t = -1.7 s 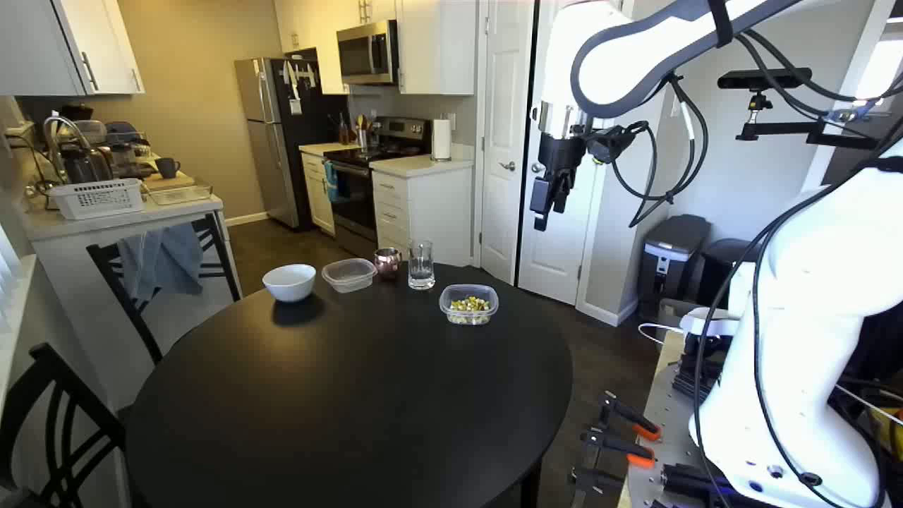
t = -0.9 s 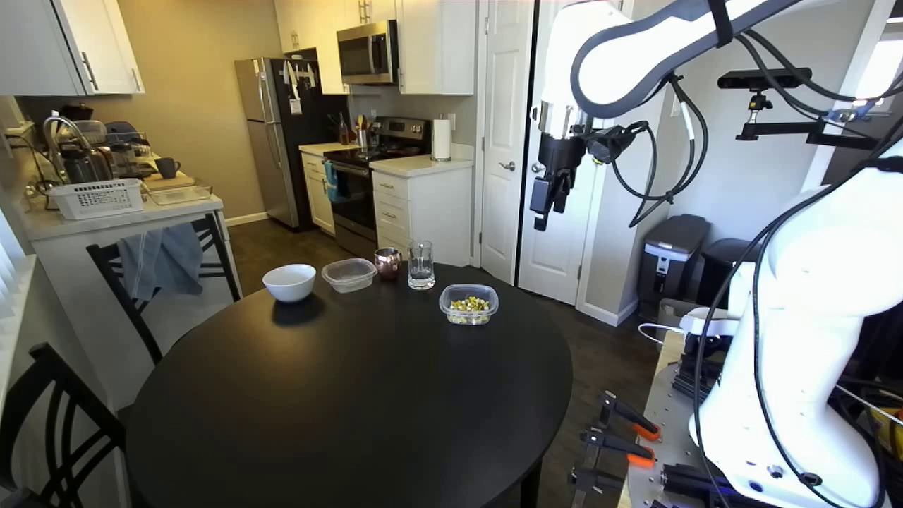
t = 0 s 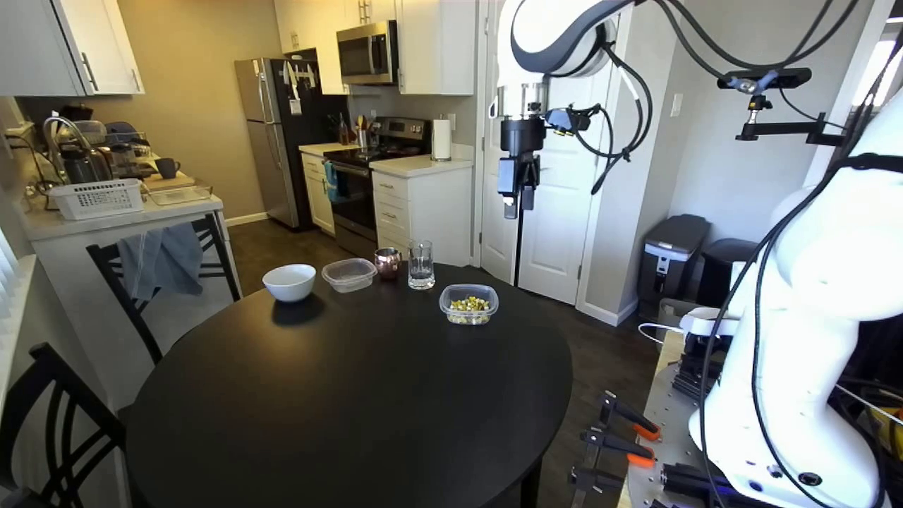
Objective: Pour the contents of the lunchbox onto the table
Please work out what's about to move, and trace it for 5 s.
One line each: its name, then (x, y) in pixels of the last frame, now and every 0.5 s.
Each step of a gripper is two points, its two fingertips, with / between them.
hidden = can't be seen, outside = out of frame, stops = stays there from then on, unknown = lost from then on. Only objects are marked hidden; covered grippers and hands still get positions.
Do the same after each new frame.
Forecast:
gripper: (528, 210)/(512, 219) (509, 237)/(490, 247) (494, 245)/(481, 264) (490, 243)/(478, 264) (491, 246)/(481, 267) (476, 262)/(471, 282) (454, 263)/(452, 285) (451, 263)/(448, 285) (451, 269)/(447, 291) (459, 293)/(457, 312) (455, 308)/(456, 326)

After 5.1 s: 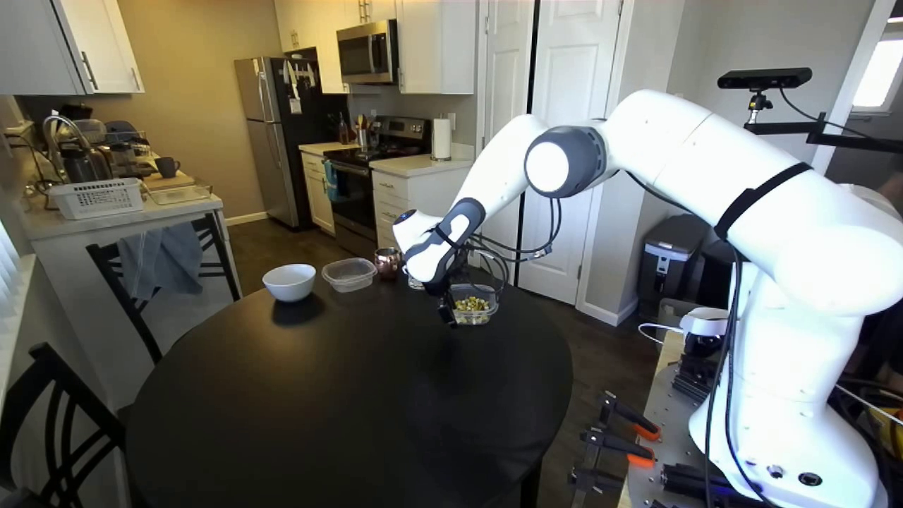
clear plastic lunchbox: (468, 305) (466, 302) (452, 303) (438, 303) (425, 311) (412, 318) (410, 321) (416, 320) stops
yellow wrapped candies: (470, 309) (466, 308) (453, 308) (440, 309) (427, 318) (414, 328) (411, 334) (417, 337) (418, 346) (423, 358) (429, 367)
gripper: (454, 309)/(455, 326) (450, 313)/(451, 321) (451, 311)/(452, 313) (437, 314)/(437, 316) (401, 329)/(402, 331) (392, 336)/(392, 337) (412, 306)/(413, 306) (413, 310)/(413, 309) (401, 310)/(401, 308) (403, 303)/(402, 301) (405, 296)/(405, 294)

